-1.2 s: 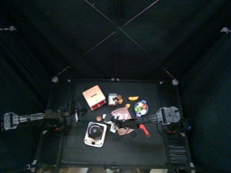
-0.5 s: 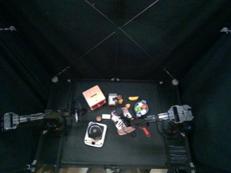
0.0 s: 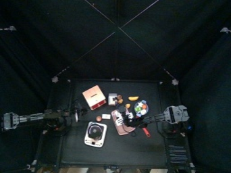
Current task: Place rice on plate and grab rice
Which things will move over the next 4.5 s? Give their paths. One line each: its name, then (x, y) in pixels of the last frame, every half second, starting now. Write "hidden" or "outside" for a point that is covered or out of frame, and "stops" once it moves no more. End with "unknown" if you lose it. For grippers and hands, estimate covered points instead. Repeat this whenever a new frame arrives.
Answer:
robot's right gripper: (119, 117) (119, 118) (118, 118) (118, 118) (117, 118) (110, 119) (109, 117) stops

